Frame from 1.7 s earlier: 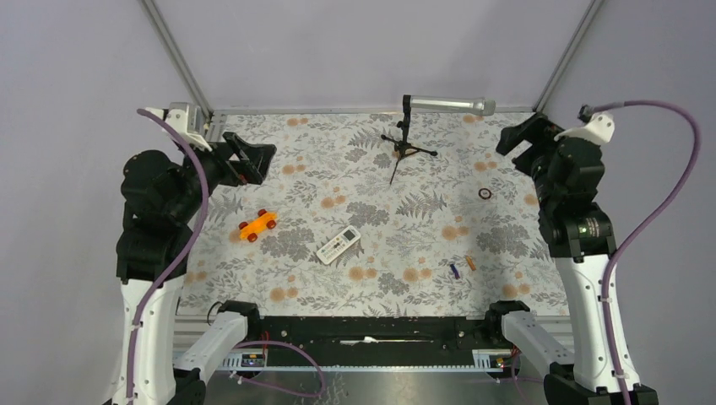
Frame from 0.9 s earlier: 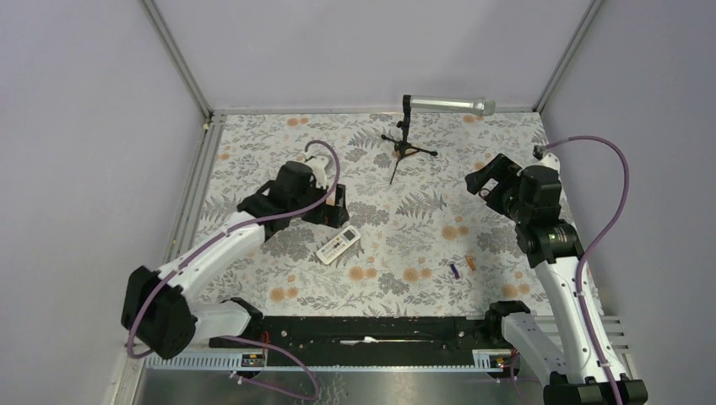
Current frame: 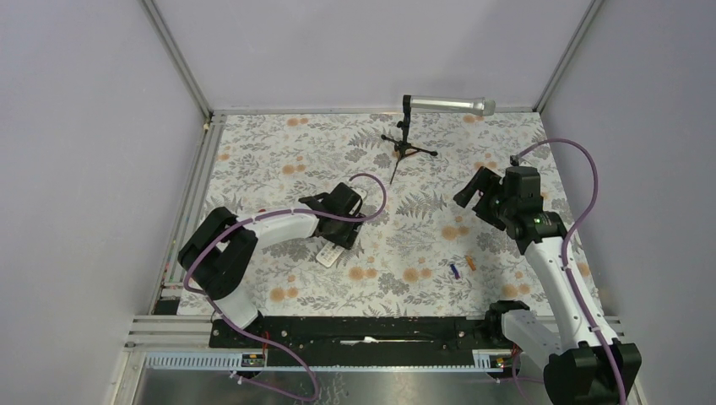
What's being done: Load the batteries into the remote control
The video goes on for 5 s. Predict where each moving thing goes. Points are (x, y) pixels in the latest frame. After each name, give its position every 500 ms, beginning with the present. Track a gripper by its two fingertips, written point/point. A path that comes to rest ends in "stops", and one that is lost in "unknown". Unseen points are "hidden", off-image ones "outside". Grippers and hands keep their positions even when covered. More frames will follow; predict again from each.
white remote control: (338, 246) (351, 206) (364, 166) (364, 158) (362, 157) (360, 155) (358, 161) (356, 168) (351, 169) (343, 167) (333, 155)
robot's left gripper: (335, 237)/(350, 244) (339, 203)/(353, 204) (367, 153)/(372, 151) (368, 144)/(369, 141) (361, 146)/(363, 144) (356, 151)/(364, 145) (349, 147)/(368, 143) (349, 160)/(363, 157) (353, 159)/(358, 158) (341, 151)/(345, 151) (327, 140)/(330, 139)
robot's right gripper: (456, 197)/(480, 212) (427, 204)/(444, 216) (373, 187)/(382, 190) (364, 182)/(367, 180) (346, 189)/(350, 183) (345, 181)/(351, 179) (346, 190)/(360, 185) (348, 194)/(363, 188) (344, 199)/(365, 190) (380, 166)/(392, 167) (362, 166)/(364, 173)

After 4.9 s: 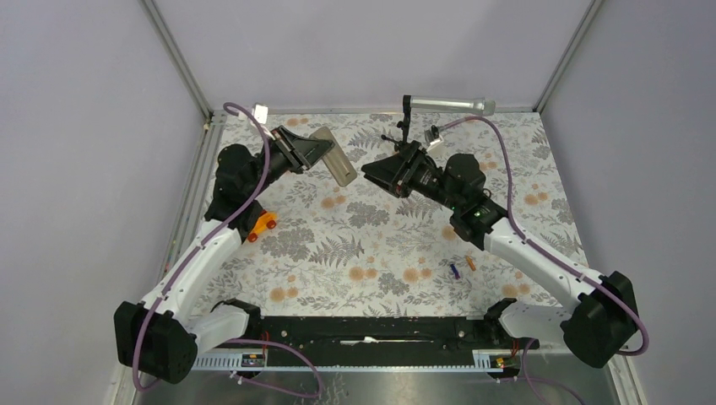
robot's right gripper: (362, 166)/(365, 173) (356, 165)/(356, 169) (353, 160)/(354, 164) (350, 166)/(351, 169) (349, 168)/(350, 170) (352, 163)/(352, 165) (349, 163)/(349, 166) (349, 166)/(350, 169) stops

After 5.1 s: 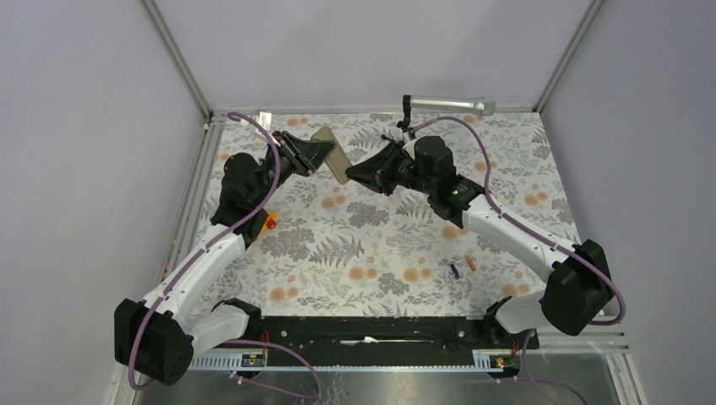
white remote control: (333, 156) (332, 159) (331, 162) (332, 162) (332, 161) (337, 158) (343, 153) (345, 151) (349, 167) (349, 178) (346, 179)
grey battery cover: (341, 169) (340, 172) (339, 175) (339, 174) (340, 174) (346, 169) (354, 164) (357, 161) (364, 173) (365, 182) (361, 181)
robot's left gripper: (331, 142)/(335, 142) (331, 153)/(334, 153) (326, 150)/(330, 149) (328, 150)/(332, 150) (327, 149)/(331, 148) (328, 146)/(332, 145) (337, 141)/(338, 137) (332, 146)/(333, 131) (336, 165)/(339, 162) (340, 173)/(338, 170) (339, 174)/(339, 173)
robot's right gripper: (347, 170)/(349, 173) (347, 169)/(348, 172) (347, 168)/(349, 171) (348, 170)/(351, 174) (347, 177)/(351, 181) (350, 173)/(364, 192) (353, 160)/(357, 171) (350, 160)/(350, 163) (362, 172)/(361, 173) (363, 185)/(362, 187) (361, 182)/(363, 185)

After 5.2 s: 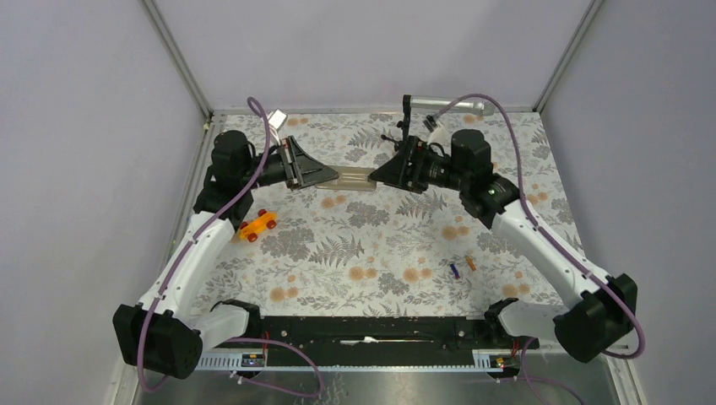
robot's right gripper: (371, 175)/(384, 180) (373, 183)/(380, 184) (366, 185)/(373, 185) (367, 182)/(374, 182) (366, 178)/(374, 178) (364, 176)/(371, 176) (360, 177)/(366, 178) (357, 176)/(362, 176) (358, 175)/(361, 175) (361, 179)/(364, 180) (362, 185)/(364, 186)

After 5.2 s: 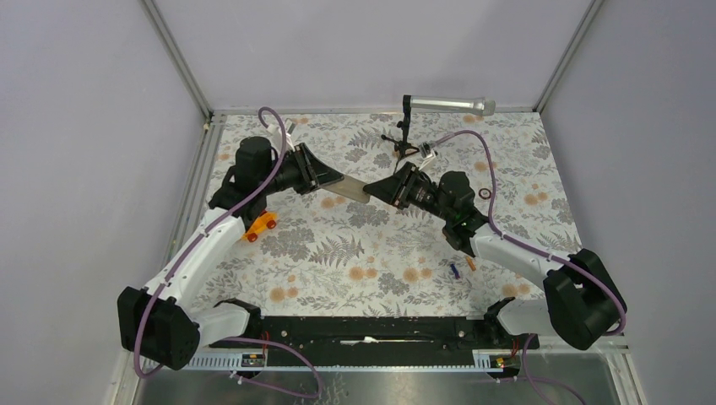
white remote control: (345, 186) (348, 207) (335, 208) (352, 214) (356, 225) (359, 216) (358, 205) (356, 203) (341, 205) (336, 210) (341, 211)
grey battery cover: (357, 191) hidden (392, 302) stops
robot's left gripper: (340, 179)/(344, 177) (345, 197)/(350, 195) (331, 200)/(336, 198) (348, 204)/(352, 205) (355, 217)/(355, 220) (360, 201)/(361, 208) (357, 178)/(357, 179) (361, 181)/(361, 181) (339, 183)/(344, 183) (336, 191)/(341, 191) (346, 193)/(350, 193)
robot's right gripper: (362, 187)/(365, 188) (355, 195)/(357, 195) (377, 220)/(388, 221) (378, 242)/(397, 234) (362, 239)/(366, 229) (358, 228)/(358, 226) (356, 212)/(357, 211) (355, 213)/(355, 211) (387, 207)/(403, 212) (442, 243)/(467, 252) (446, 263)/(464, 269)

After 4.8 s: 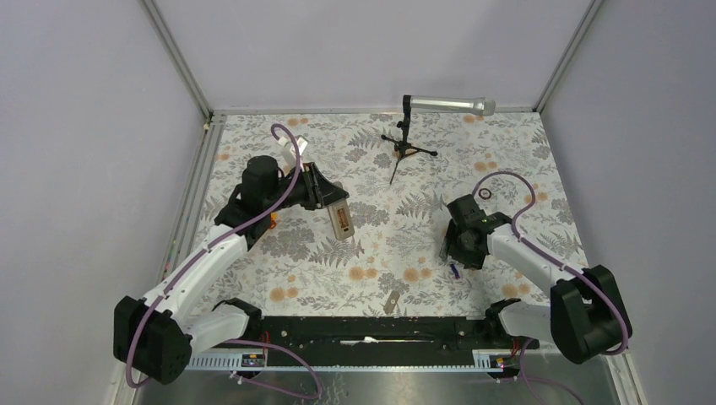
white remote control: (340, 211) (343, 211) (343, 211) (347, 213) (350, 214) (356, 216) (364, 219) stops
blue-purple battery: (454, 270) (455, 271) (455, 273) (447, 263) (438, 252) (415, 239) (381, 224) (371, 220) stops
robot's left gripper: (343, 193)/(347, 193) (348, 192)/(351, 192) (348, 192)/(352, 192) (349, 191)/(352, 191) (352, 193)/(355, 192) (367, 207)/(371, 205) (373, 204)/(376, 202) stops
robot's right gripper: (445, 258)/(465, 265) (451, 266)/(462, 270) (448, 265)/(461, 269) (451, 273)/(458, 276) (449, 263)/(451, 264) (401, 222)/(403, 222) (372, 209)/(374, 209) (368, 213)/(371, 212) (369, 215)/(372, 214) (370, 215)/(373, 213) (372, 216)/(378, 214)

